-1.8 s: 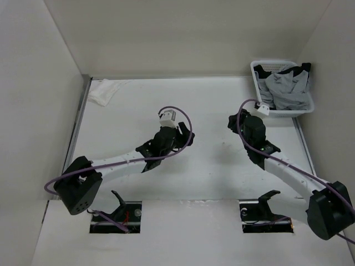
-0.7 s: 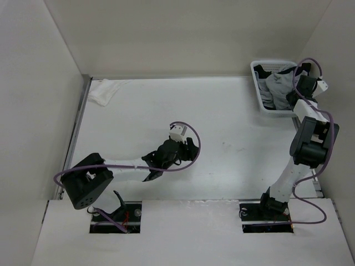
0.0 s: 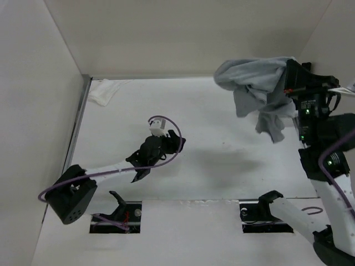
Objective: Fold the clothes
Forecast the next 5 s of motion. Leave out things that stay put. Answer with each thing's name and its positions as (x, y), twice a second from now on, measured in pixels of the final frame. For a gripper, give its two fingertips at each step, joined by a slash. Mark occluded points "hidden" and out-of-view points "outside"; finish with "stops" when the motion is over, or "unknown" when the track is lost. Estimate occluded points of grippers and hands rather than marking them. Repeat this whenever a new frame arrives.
grey tank top: (258, 91) (232, 105) (206, 119) (190, 127) (188, 128) (177, 135) (169, 140) (183, 124) (188, 133) (192, 141) (190, 140)
robot's left gripper: (175, 138)/(184, 139) (145, 130)/(152, 126) (160, 152)/(167, 151) (178, 167)/(188, 169) (186, 162)/(188, 163) (171, 141)/(172, 141) (111, 70)/(112, 70) (126, 61)/(129, 61) (138, 78)/(143, 76) (164, 140)/(168, 140) (160, 175)/(168, 174)
robot's right gripper: (290, 57)/(290, 57) (204, 88)/(204, 88) (207, 102)/(207, 103) (204, 167)/(208, 167) (203, 172)/(211, 173) (203, 155)/(203, 155) (249, 78)/(249, 78) (232, 72)/(232, 72) (204, 60)/(204, 60) (216, 101)/(216, 101) (223, 149)/(228, 151)

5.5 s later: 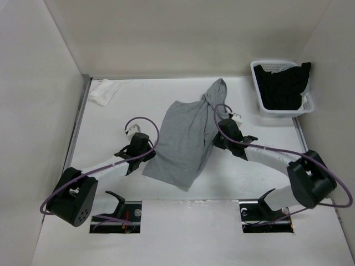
grey tank top: (187, 139) (191, 150) (196, 152) (196, 144) (194, 144) (191, 144) (193, 140) (194, 134) stops
robot's left gripper: (153, 152)/(154, 151) (148, 147)/(150, 146) (152, 151)/(155, 149) (153, 153)/(161, 152) (160, 155)/(162, 154) (152, 137)/(153, 137) (147, 136)/(149, 135) (144, 145)/(148, 143) (154, 172)/(159, 171) (160, 171)/(164, 169) (153, 164)/(154, 164)
robot's right gripper: (213, 141)/(213, 141) (216, 136)/(216, 136) (214, 121)/(214, 121) (220, 118)/(220, 118) (225, 125)/(225, 125) (216, 141)/(216, 141) (221, 137)/(221, 137) (222, 108)/(225, 110) (217, 127)/(217, 127) (212, 136)/(212, 136) (215, 138)/(217, 139)

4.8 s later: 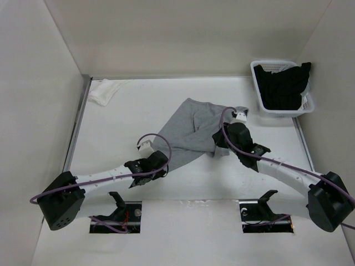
grey tank top: (194, 132) (196, 132) (196, 130) (196, 130) (196, 130) (196, 130) (189, 127) (180, 121) (171, 116) (176, 124) (182, 85)
robot's left gripper: (161, 171)/(163, 170) (137, 147)/(138, 146) (136, 151)/(137, 150) (138, 150)/(140, 149) (131, 148)/(132, 147) (131, 145)/(132, 144) (132, 143)/(133, 142) (121, 99)/(122, 99) (57, 55)/(58, 54) (124, 67)/(125, 66) (109, 18)/(110, 17)
robot's right gripper: (213, 135)/(213, 135) (223, 151)/(225, 152) (222, 159)/(226, 161) (221, 153)/(225, 155) (221, 153)/(225, 155) (220, 153)/(223, 154) (222, 153)/(222, 153) (251, 108)/(251, 108) (309, 48)/(309, 48) (223, 46)/(223, 46) (241, 6)/(241, 6)

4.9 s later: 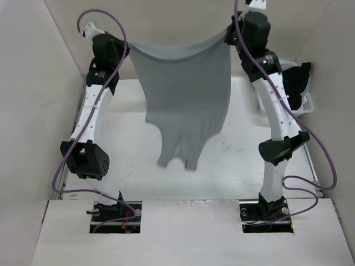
grey tank top: (185, 97) (175, 44) (174, 110) (175, 147) (178, 130) (181, 123) (181, 123) (181, 123) (181, 123) (178, 127) (175, 150)
robot's left gripper: (125, 43)/(126, 42) (101, 22)/(102, 21) (115, 129)/(116, 129) (125, 148)/(126, 147) (136, 93)/(137, 92) (134, 124)/(138, 120) (130, 143)/(133, 138) (132, 142)/(133, 140) (131, 140)/(132, 139) (123, 124)/(124, 123) (104, 116)/(105, 115)
robot's right gripper: (229, 26)/(229, 26) (262, 19)/(262, 19) (225, 156)/(225, 156) (224, 168)/(224, 168) (227, 100)/(227, 100) (223, 117)/(224, 118) (218, 148)/(219, 148) (217, 153)/(223, 156) (215, 151)/(216, 151) (221, 140)/(221, 140) (244, 130)/(244, 130)

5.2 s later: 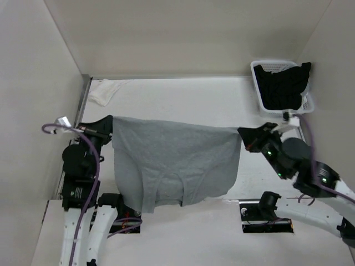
grey tank top: (175, 161) (179, 135) (182, 133) (185, 138) (186, 140) (186, 140) (195, 140) (201, 142) (197, 143) stops
robot's left gripper: (110, 115)/(111, 115) (131, 104)/(132, 103) (132, 114)/(133, 113) (131, 132)/(132, 131) (132, 139)/(134, 137) (149, 139)/(152, 137) (155, 135)/(157, 134) (156, 133)/(157, 131) (148, 136)/(150, 134) (176, 149)/(178, 148) (177, 153)/(180, 152)
robot's right gripper: (239, 127)/(239, 127) (222, 106)/(222, 106) (228, 112)/(228, 112) (228, 139)/(228, 139) (233, 145)/(238, 149) (228, 145)/(229, 146) (240, 133)/(240, 133) (204, 127)/(204, 127) (176, 146)/(180, 145) (190, 134)/(190, 135) (178, 130)/(181, 130)

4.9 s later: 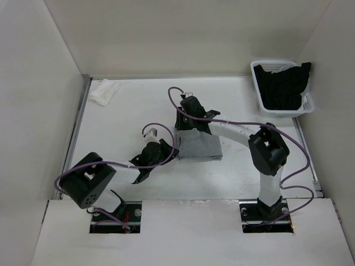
robot's left gripper: (176, 151)/(178, 150) (175, 159)/(178, 157) (173, 156)/(175, 155) (157, 141)/(159, 140) (153, 145)/(155, 144) (156, 148)/(158, 146) (160, 150)/(162, 149) (164, 155)/(166, 154) (170, 146)/(173, 144) (173, 148)/(174, 147) (172, 150)/(173, 149)
robot's right gripper: (176, 126)/(179, 126) (178, 133)/(182, 132) (178, 132)/(180, 132) (176, 133)/(179, 132) (179, 132)/(179, 132) (177, 128)/(177, 128) (173, 123)/(173, 123) (175, 118)/(175, 118) (178, 116)/(178, 116) (180, 132)/(180, 132) (183, 124)/(184, 124)

